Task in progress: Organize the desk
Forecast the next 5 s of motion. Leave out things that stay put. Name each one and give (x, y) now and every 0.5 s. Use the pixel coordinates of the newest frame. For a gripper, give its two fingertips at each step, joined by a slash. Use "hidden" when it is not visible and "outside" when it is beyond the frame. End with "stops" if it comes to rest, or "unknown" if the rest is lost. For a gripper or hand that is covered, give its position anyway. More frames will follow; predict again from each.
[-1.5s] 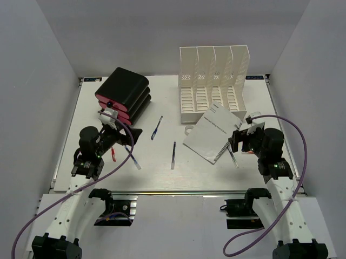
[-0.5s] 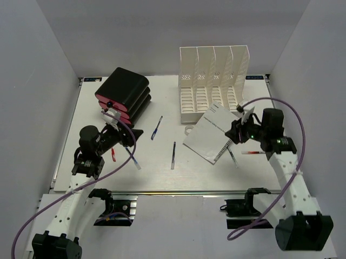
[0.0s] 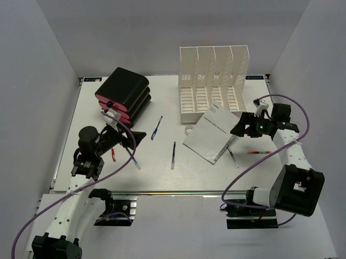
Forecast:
white spiral-bound booklet: (212, 133) (212, 133) (212, 133) (212, 133) (210, 133) (210, 132) (219, 107) (232, 84) (242, 72) (233, 73) (226, 75)
robot's right gripper: (231, 131)/(242, 132) (230, 135)/(241, 136) (228, 132)/(237, 134) (224, 132)/(231, 134) (224, 131)/(226, 132) (224, 131)/(224, 131) (232, 109)/(232, 109) (249, 78)/(250, 78) (255, 74)/(256, 74) (244, 74)/(245, 74) (233, 71)/(234, 71)

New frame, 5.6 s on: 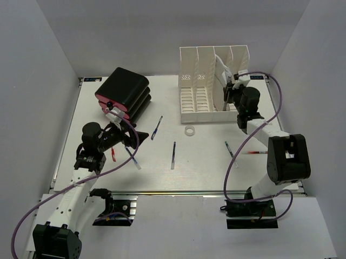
white spiral-bound booklet: (222, 83) (226, 84) (229, 85) stops
robot's left gripper: (137, 125)/(148, 133) (133, 124)/(145, 131) (125, 120)/(125, 120) (105, 114)/(115, 109) (101, 116)/(107, 110) (105, 112)/(108, 106) (106, 110)/(108, 104) (107, 108)/(108, 103) (108, 106)/(109, 101) (110, 106)/(110, 101) (111, 105)/(112, 102)
robot's right gripper: (224, 88)/(229, 87) (223, 90)/(239, 83) (210, 139)/(212, 135) (212, 146)/(214, 138) (215, 143)/(216, 141) stops

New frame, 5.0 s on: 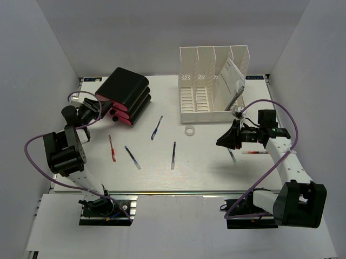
pink drawer with black knob: (116, 98) (114, 102) (113, 105) (111, 108) stops
robot's left gripper: (111, 105)/(112, 102) (109, 111)/(111, 108) (106, 117)/(108, 114) (100, 126)/(106, 116) (97, 126)/(104, 116) (103, 126)/(106, 123) (116, 129)/(123, 126) (116, 131)/(126, 129) stops
robot's right gripper: (216, 142)/(216, 141) (216, 142)/(217, 140) (216, 142)/(217, 140) (215, 143)/(217, 139) (216, 145)/(218, 138) (218, 141)/(220, 137) (228, 138)/(234, 133) (242, 146)/(253, 140) (248, 152)/(254, 142) (249, 158)/(255, 146) (253, 157)/(256, 145)

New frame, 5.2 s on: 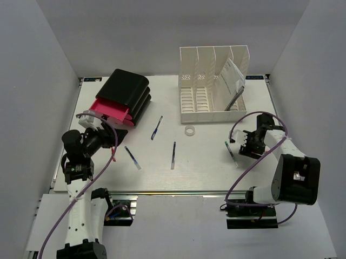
orange-red pen with clear cap: (256, 153) (254, 152) (251, 150) (239, 141) (189, 113) (143, 99) (117, 100) (113, 100) (112, 101) (110, 108) hidden
robot's left gripper: (116, 130)/(127, 130) (115, 129)/(126, 130) (115, 129)/(126, 130) (115, 130)/(126, 130) (114, 130)/(125, 129) (100, 134)/(113, 129) (93, 136)/(106, 129) stops
robot's right gripper: (252, 157)/(254, 145) (251, 156)/(252, 147) (252, 148)/(252, 147) (239, 135)/(239, 135) (189, 116)/(189, 115) (138, 98)/(138, 98) (111, 96)/(111, 95) (110, 97)/(111, 97) (110, 99)/(110, 98) (109, 104)/(111, 100) (110, 105)/(111, 102)

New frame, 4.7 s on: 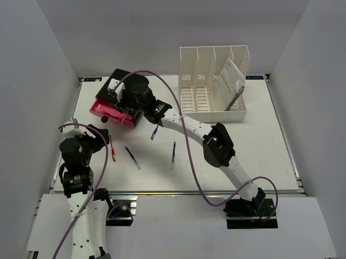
blue pen with clear cap: (132, 158) (132, 158) (132, 158) (132, 158) (132, 158) (132, 158) (132, 158) (133, 157) (134, 156) (156, 144) hidden
robot's left gripper: (93, 136)/(106, 129) (95, 136)/(105, 130) (104, 140)/(110, 136) (116, 148)/(123, 142) (132, 155)/(140, 150) (131, 161)/(142, 155) (130, 160)/(138, 156) (132, 159)/(137, 156) (135, 156)/(136, 156) (157, 148)/(157, 148) (144, 112)/(144, 112)
robot's right gripper: (109, 105)/(111, 100) (114, 107)/(114, 107) (178, 112)/(180, 105) (190, 135)/(191, 128) (199, 128)/(201, 124) (205, 125)/(207, 120) (209, 123)/(212, 119) (212, 121)/(214, 118) (214, 121)/(216, 118) (217, 120)/(219, 117) (219, 119)/(221, 116)

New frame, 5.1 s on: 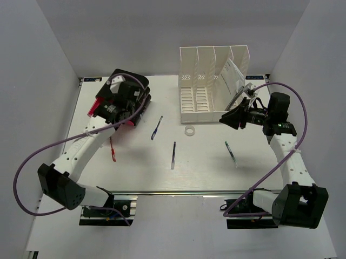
blue pen with clear cap: hidden (111, 109) (108, 110) (108, 116) hidden hidden hidden (106, 117) stops
green pen with clear cap: (231, 154) (231, 154) (231, 154) (231, 154) (231, 154) (231, 154) (231, 154) (231, 154) (228, 152) (201, 128) (173, 104)
robot's left gripper: (139, 109)/(140, 108) (112, 108)/(112, 107) (108, 111)/(108, 110) (104, 114)/(112, 104) (125, 113)/(131, 109) (137, 124)/(144, 124) (140, 131)/(147, 134) (140, 130)/(147, 134) (139, 130)/(146, 133) (138, 129)/(145, 133) (123, 123)/(134, 126)
robot's right gripper: (219, 119)/(221, 116) (221, 118)/(223, 115) (221, 118)/(223, 115) (221, 119)/(224, 114) (220, 125)/(228, 117) (226, 136)/(235, 130) (229, 151)/(240, 143) (227, 158)/(234, 152) (228, 154)/(229, 152) (225, 155)/(225, 154) (185, 112)/(186, 111)

